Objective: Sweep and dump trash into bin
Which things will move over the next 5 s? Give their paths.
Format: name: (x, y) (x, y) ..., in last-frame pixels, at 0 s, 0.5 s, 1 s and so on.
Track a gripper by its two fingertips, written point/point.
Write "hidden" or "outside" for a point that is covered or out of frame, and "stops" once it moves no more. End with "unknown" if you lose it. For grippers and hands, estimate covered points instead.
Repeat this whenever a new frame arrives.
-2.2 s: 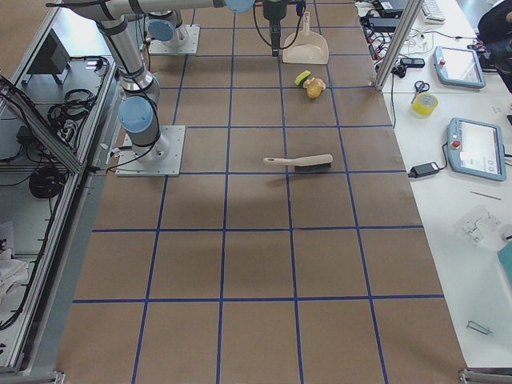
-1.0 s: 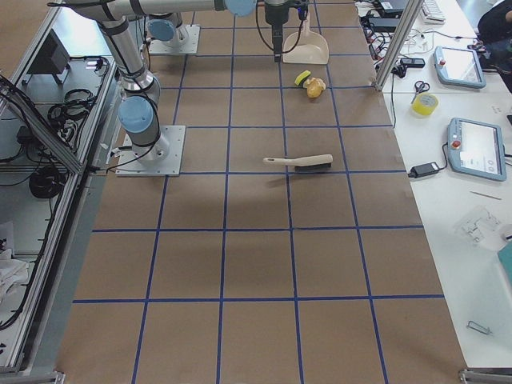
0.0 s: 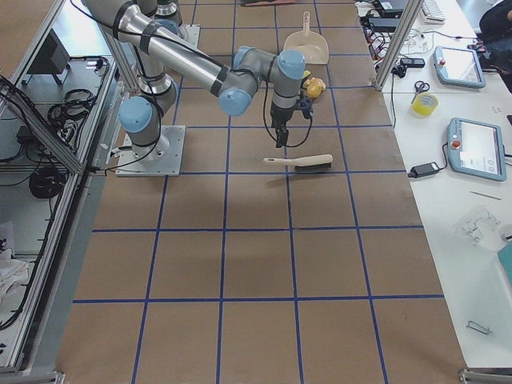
beige hand brush with black bristles: (304, 162) (304, 162) (304, 162) (304, 161) (305, 158) (309, 148) (312, 130) (311, 116) (308, 105) (305, 94) (305, 91)
robot's left gripper: outside outside (306, 4)/(289, 5) (306, 14)/(289, 14) (310, 15)/(294, 15) (316, 19)/(299, 18) (314, 23)/(298, 23) (312, 27)/(301, 26) (310, 29)/(304, 29) stops
robot's right gripper: (275, 129)/(278, 147) (275, 148)/(281, 166) (271, 154)/(277, 170) (271, 162)/(273, 168) (272, 162)/(274, 167) (275, 149)/(276, 154) (279, 125)/(280, 130) (277, 107)/(277, 111) (281, 94)/(281, 98) (277, 88)/(277, 91) (276, 86)/(275, 89)

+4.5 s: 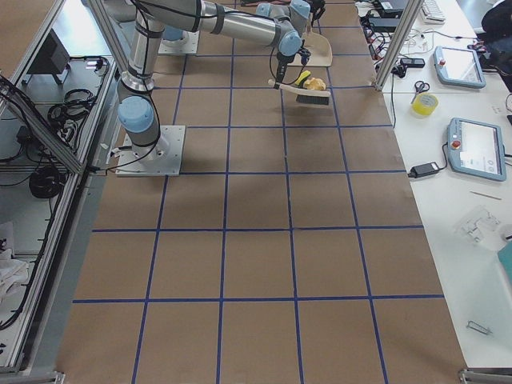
beige hand brush with black bristles: (305, 93) (305, 91) (303, 89) (302, 86) (302, 78) (301, 70) (301, 62) (301, 54) (301, 47) (301, 48) (304, 61)
yellow-green sponge: (302, 78) (302, 78) (302, 78) (301, 76) (302, 72) hidden hidden hidden hidden (302, 60) (308, 54)
yellow-brown toy potato: (314, 88) (313, 86) (313, 84) (313, 80) (312, 73) (311, 62) (310, 52) (312, 53) (313, 54) (313, 56) (314, 50)
golden toy croissant: (316, 83) (317, 83) (318, 82) (319, 79) (320, 73) (322, 66) (325, 60) (324, 60) (323, 60) (323, 60) (324, 55)
robot's right gripper: (277, 87)/(276, 90) (276, 86)/(275, 89) (276, 84)/(275, 87) (273, 81)/(273, 84) (274, 75)/(274, 78) (274, 67)/(274, 70) (272, 59)/(272, 62) (273, 50)/(272, 53) (274, 42)/(273, 46) (273, 43)/(272, 47) (273, 51)/(273, 54)

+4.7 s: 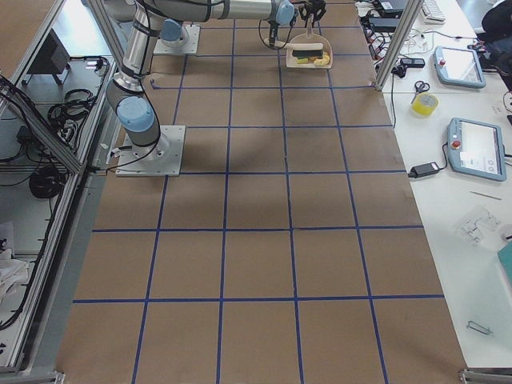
beige hand brush with black bristles: (301, 49) (305, 67) (310, 85) (312, 107) (312, 132) (313, 155) (312, 157) (312, 158) (311, 160) stops
beige dustpan: (310, 50) (312, 43) (313, 36) hidden hidden hidden hidden hidden hidden hidden hidden
yellow-green sponge: (302, 60) (312, 51) (321, 41) hidden hidden hidden hidden hidden hidden hidden hidden
yellow-brown toy potato: (314, 56) (315, 47) (316, 38) hidden hidden hidden hidden hidden hidden hidden hidden
golden toy croissant: (323, 60) (324, 53) (324, 46) hidden hidden hidden hidden hidden hidden hidden hidden
robot's left gripper: (312, 30)/(306, 29) (312, 30)/(306, 29) (313, 24)/(307, 25) (308, 7)/(303, 7) outside outside outside stops
robot's right gripper: (272, 44)/(272, 48) (275, 56)/(275, 59) (282, 71)/(281, 74) (280, 103)/(279, 107) (276, 140)/(276, 145) (278, 150)/(279, 156) (278, 153)/(279, 158) (279, 155)/(279, 160) (279, 156)/(280, 161) stops

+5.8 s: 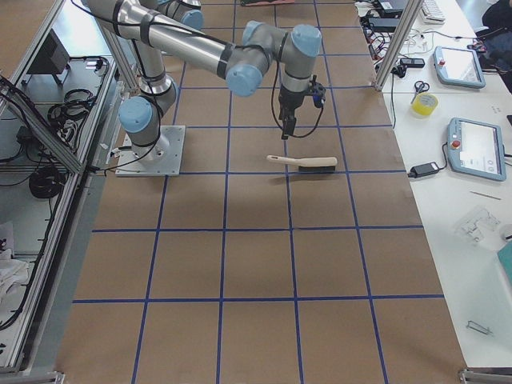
beige dustpan: hidden hidden (310, 4) (309, 19) (308, 34) (307, 44) stops
robot's left gripper: outside outside outside (316, 14)/(311, 14) (311, 24)/(306, 23) (310, 25)/(304, 24) (312, 26)/(303, 25) (310, 20)/(301, 19) (302, 10)/(293, 11) outside outside
robot's right gripper: (283, 129)/(285, 147) (275, 82)/(274, 100) (274, 46)/(275, 61) (277, 47)/(279, 63) (285, 52)/(287, 68) stops

